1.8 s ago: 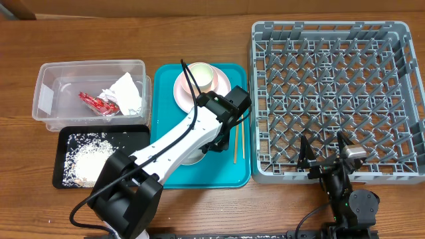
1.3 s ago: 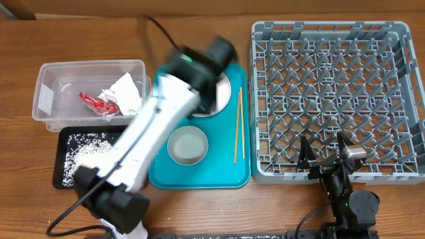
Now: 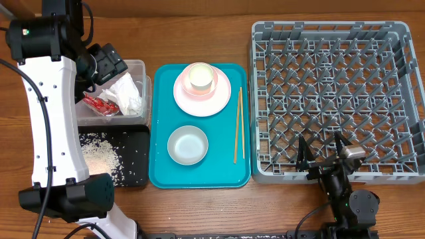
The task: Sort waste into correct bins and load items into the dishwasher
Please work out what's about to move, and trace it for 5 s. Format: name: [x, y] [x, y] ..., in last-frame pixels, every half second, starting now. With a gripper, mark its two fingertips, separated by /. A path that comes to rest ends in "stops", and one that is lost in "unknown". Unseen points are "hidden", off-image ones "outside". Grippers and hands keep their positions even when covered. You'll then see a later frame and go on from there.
robot's right gripper: [301, 137]/[334, 132] [302, 130]/[332, 130] [267, 54]/[299, 60] [208, 58]/[223, 57] [181, 86]/[190, 82] [182, 74]/[197, 67] [188, 74]/[196, 70] [189, 83]/[195, 79] [192, 83]/[194, 82] [195, 82]/[196, 81] [194, 72]/[194, 72]

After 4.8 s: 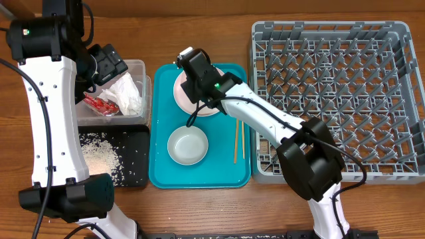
white cup: hidden hidden [255, 26] [260, 39] [255, 48] [254, 49] [260, 44] [267, 49] [267, 60] [267, 61] hidden
robot's right gripper: [195, 79]/[195, 79] [202, 45]/[202, 45] [277, 17]/[277, 17] [265, 36]/[265, 36] [264, 46]/[264, 46] [264, 48]/[264, 48] [270, 51]/[270, 51] [273, 59]/[273, 59] [296, 64]/[299, 66] [284, 54]/[290, 54] [197, 82]/[206, 76]

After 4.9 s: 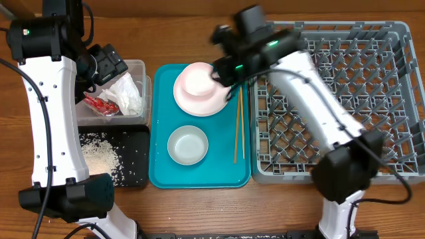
pink bowl: [199, 81] hidden hidden hidden hidden [246, 68] [271, 74] [266, 77] [267, 82] [267, 80] [267, 72]
robot's right gripper: [210, 78]/[219, 73] [187, 92]/[197, 84] [189, 95]/[197, 87] [194, 94]/[195, 93] [191, 85]/[191, 85] [243, 71]/[243, 71] [273, 70]/[273, 70] [272, 76]/[272, 76] [272, 83]/[272, 83] [273, 70]/[273, 70] [274, 62]/[274, 62]

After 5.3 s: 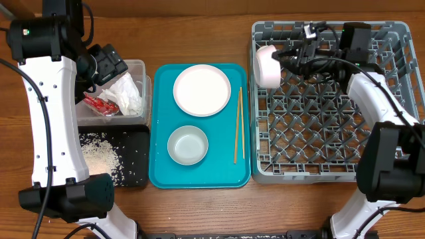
pink bowl: [267, 67] [263, 75] [272, 78] [276, 83] stops
robot's right gripper: [272, 57]/[272, 57] [270, 64]/[270, 64] [279, 65]/[279, 66] [295, 64]/[295, 71] [303, 63]/[303, 71] [296, 69]/[303, 75] [210, 130]/[220, 124] [179, 173]/[187, 162] [203, 138]/[213, 131] [216, 125]/[246, 121] [231, 128]/[237, 128]

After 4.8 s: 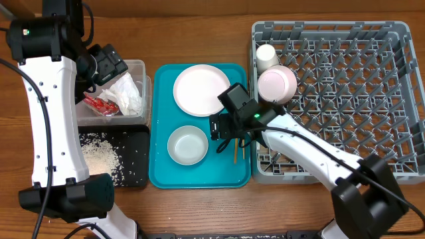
wooden chopstick: [237, 127] [237, 127] [237, 127] [237, 127] [236, 133] [234, 135] [267, 114] [304, 96] [319, 97] [306, 108] [296, 118]
robot's right gripper: [215, 129]/[242, 126] [236, 127]/[240, 127] [236, 121]/[239, 122] [235, 118]/[240, 119] [233, 125]/[241, 125] [235, 129]/[235, 129] [232, 110]/[232, 110] [316, 82]/[316, 82] [320, 84]/[321, 84] [300, 91]/[316, 89] [263, 97]/[276, 98]

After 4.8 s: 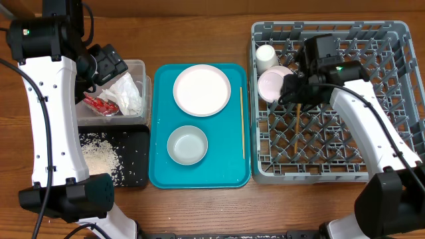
robot's right gripper: [279, 94]/[293, 95] [237, 109]/[251, 108] [226, 127]/[240, 111] [234, 140]/[237, 115] [239, 142]/[235, 121] [241, 142]/[236, 123] [243, 146]/[238, 128] [241, 144]/[236, 126] [236, 141]/[232, 122] [243, 131]/[243, 131] [243, 132]/[243, 132]

